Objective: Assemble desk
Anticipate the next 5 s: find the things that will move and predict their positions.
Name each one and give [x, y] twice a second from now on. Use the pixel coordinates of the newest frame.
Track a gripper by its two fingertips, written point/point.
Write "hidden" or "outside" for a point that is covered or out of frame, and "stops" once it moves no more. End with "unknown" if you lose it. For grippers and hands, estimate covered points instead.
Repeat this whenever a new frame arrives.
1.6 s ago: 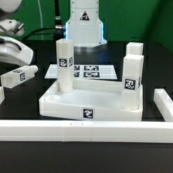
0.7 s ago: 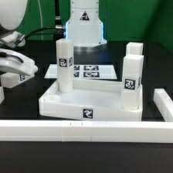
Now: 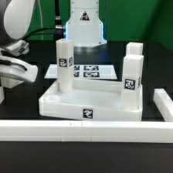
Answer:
white table leg: [19, 76] [19, 76] [19, 76] [17, 73] [16, 63] [12, 60] [14, 49] [14, 49] [14, 52] [25, 52] [34, 55]
gripper: [3, 74]/[23, 78] [1, 73]/[22, 78] [3, 75]/[18, 78] [5, 75]/[14, 77] [4, 57]/[14, 58] outside/[8, 62] [2, 39]/[13, 40] [2, 42]/[13, 43] [6, 35]/[19, 37] [15, 36]/[28, 37] [29, 37]/[43, 38]

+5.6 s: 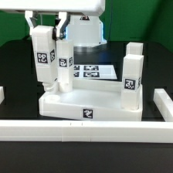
white table leg: [45, 58] [46, 60] [47, 63] [49, 66] [50, 68] [51, 71] [51, 74] [50, 75] stops
gripper: [39, 39]/[54, 40] [44, 44]/[58, 45] [42, 45]/[57, 46] [44, 48]/[58, 49] [45, 49]/[59, 51] [47, 52]/[61, 54] [47, 56]/[61, 58] [43, 55]/[65, 59] [34, 50]/[66, 55] [33, 44]/[66, 47] [33, 50]/[65, 53]

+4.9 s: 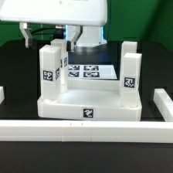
gripper: [34, 49]/[67, 51] [31, 56]/[63, 59] [34, 59]/[65, 62] [42, 60]/[57, 62] [44, 60]/[55, 63] [47, 60]/[52, 64] [49, 60]/[51, 66] [47, 57]/[58, 68] [42, 58]/[63, 67] [35, 61]/[66, 64] [30, 62]/[64, 61]

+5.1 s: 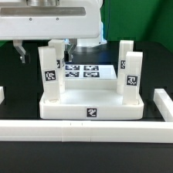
white table leg: [50, 76] [48, 76] stops
white tabletop with attached legs: [91, 98] [88, 98] stops
gripper: [31, 62]/[63, 61] [40, 63]/[55, 62] [40, 62]/[54, 64] [42, 62]/[51, 66] [44, 62]/[47, 67] [45, 60]/[48, 69] [40, 60]/[55, 70] [35, 62]/[59, 69] [30, 63]/[62, 65] [27, 62]/[61, 61] [29, 61]/[58, 60]

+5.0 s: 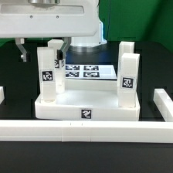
white table leg: [47, 76] [44, 76] [43, 76] stops
white tabletop with attached legs: [88, 99] [83, 99] stops
gripper: [29, 61]/[58, 60] [36, 61]/[52, 61] [36, 61]/[50, 62] [36, 60]/[45, 63] [38, 60]/[44, 64] [40, 60]/[41, 64] [43, 60]/[40, 65] [44, 58]/[43, 67] [39, 58]/[50, 67] [34, 60]/[59, 67] [30, 63]/[61, 66]

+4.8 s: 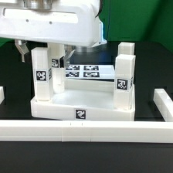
white table leg: [43, 76] [43, 76] [44, 76] [45, 77] [46, 77] [48, 78] [49, 78] stops
white tabletop with attached legs: [85, 99] [85, 99] [85, 99] [86, 99] [88, 99] [89, 99] [90, 98] stops
gripper: [31, 63]/[61, 67] [28, 64]/[61, 66] [37, 64]/[52, 65] [39, 64]/[52, 66] [41, 64]/[50, 67] [44, 65]/[47, 69] [48, 65]/[47, 69] [47, 64]/[49, 71] [41, 63]/[56, 72] [36, 65]/[64, 70] [33, 67]/[65, 69]

